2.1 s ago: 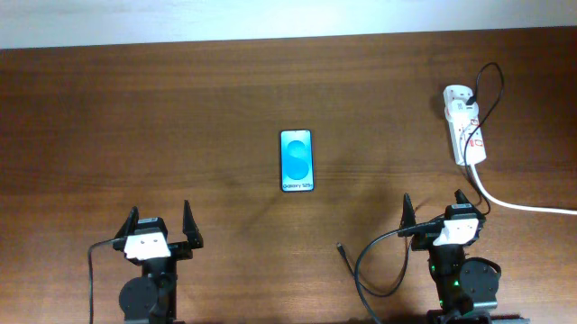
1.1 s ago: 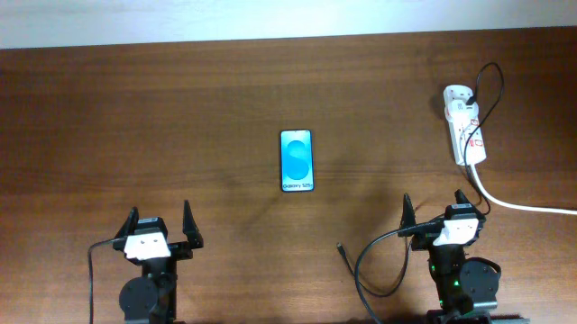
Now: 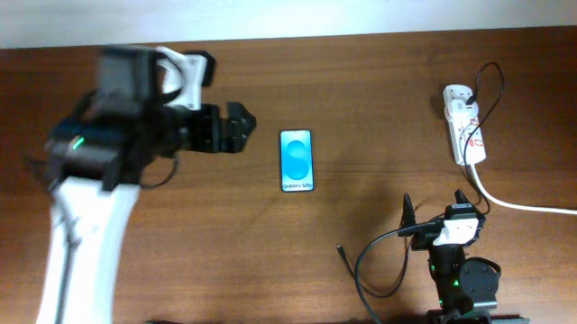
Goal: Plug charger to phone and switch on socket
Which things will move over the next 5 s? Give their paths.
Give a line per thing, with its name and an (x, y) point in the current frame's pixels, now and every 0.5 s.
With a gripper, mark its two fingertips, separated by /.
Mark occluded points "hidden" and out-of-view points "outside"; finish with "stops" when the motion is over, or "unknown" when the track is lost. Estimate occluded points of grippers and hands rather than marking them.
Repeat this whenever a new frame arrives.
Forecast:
robot's left gripper: (204, 119)/(251, 121) (250, 126)/(297, 123) (278, 151)/(318, 152) (277, 162)/(315, 162) (279, 164)/(313, 163) (275, 166)/(314, 165) (277, 165)/(312, 164) (279, 165)/(311, 164) (280, 163)/(312, 162) (274, 160)/(306, 158) (273, 159)/(312, 158)

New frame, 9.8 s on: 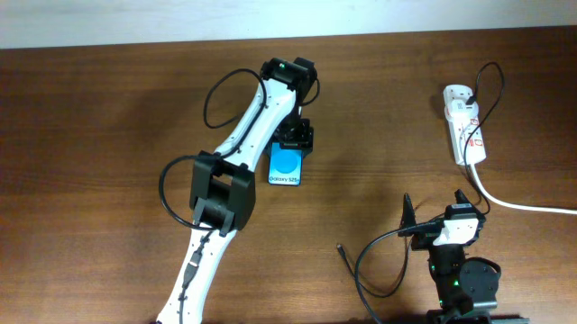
blue-screen smartphone: (286, 155) (279, 152) (287, 141) (296, 130) (302, 108) (290, 101) (277, 94) (265, 87) stops
robot's left gripper: (273, 156)/(303, 157) (265, 156)/(295, 155) (265, 154)/(293, 146) (289, 138)/(306, 119) (299, 118)/(306, 92) (282, 104)/(283, 76) (267, 100)/(266, 69) stops
robot's right gripper: (407, 193)/(455, 191) (407, 193)/(455, 191) (407, 193)/(455, 191) (407, 193)/(455, 191) (407, 193)/(455, 191) (407, 193)/(455, 191) (407, 193)/(455, 191) (407, 193)/(455, 191) (407, 193)/(455, 191) (407, 193)/(455, 191) (382, 230)/(419, 188)

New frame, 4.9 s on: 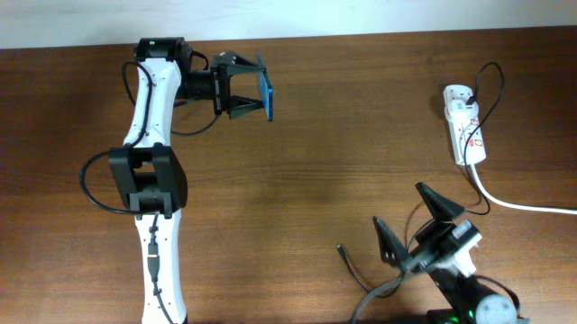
robot's right gripper: (378, 213)/(417, 182) (400, 188)/(446, 174) (321, 159)/(373, 152) (244, 113)/(291, 105) (254, 99)/(292, 96) (255, 95)/(280, 92) (254, 93)/(271, 91) (258, 94)/(268, 93) (264, 90)/(265, 90) (261, 97)/(262, 97) (262, 96)/(262, 97)

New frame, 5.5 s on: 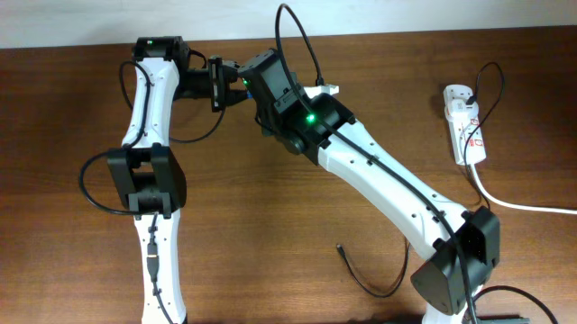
blue-screen smartphone: (263, 89) (264, 88) (265, 88) (252, 84) (236, 78) (224, 74) (224, 74) (224, 74) (224, 74) (224, 74) (240, 49)
black charger cable: (433, 219) (433, 219) (433, 219) (433, 219) (433, 219) (433, 219) (433, 219) (433, 219) (432, 219) (431, 219) (412, 184)
robot's left gripper: (264, 89)/(263, 74) (264, 82)/(264, 81) (264, 82)/(264, 82) (262, 83)/(262, 83) (238, 71)/(238, 71) (223, 74)/(223, 74) (223, 74)/(223, 74) (223, 74)/(223, 74) (223, 74)/(223, 74) (223, 74)/(223, 74) (240, 49)/(240, 49)
robot's right gripper: (267, 89)/(267, 90) (264, 89)/(264, 90) (259, 51)/(284, 93) (367, 118)/(411, 132) (345, 180)/(384, 181) (331, 243)/(353, 237) (341, 263)/(355, 259) (343, 264)/(350, 263) (337, 262)/(346, 260) (338, 259)/(344, 258) (309, 204)/(309, 204)

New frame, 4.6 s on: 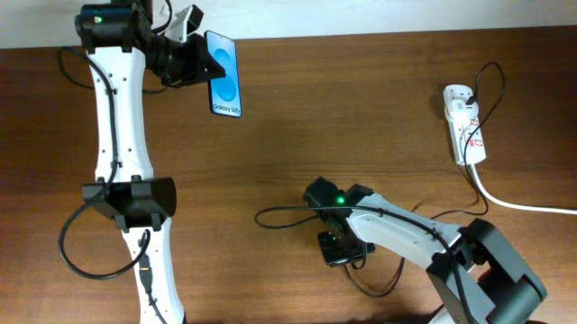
blue-screen smartphone: (224, 74) (244, 43) (252, 30) stops
black charger cable: (431, 219) (408, 176) (382, 141) (374, 129) stops
robot's left gripper: (223, 74)/(223, 74) (243, 42)/(243, 42) (248, 23)/(248, 23) stops
robot's right gripper: (340, 258)/(343, 258) (300, 185)/(301, 185) (261, 126)/(262, 126) (257, 105)/(258, 105) (255, 105)/(256, 105) (253, 103)/(253, 103) stops

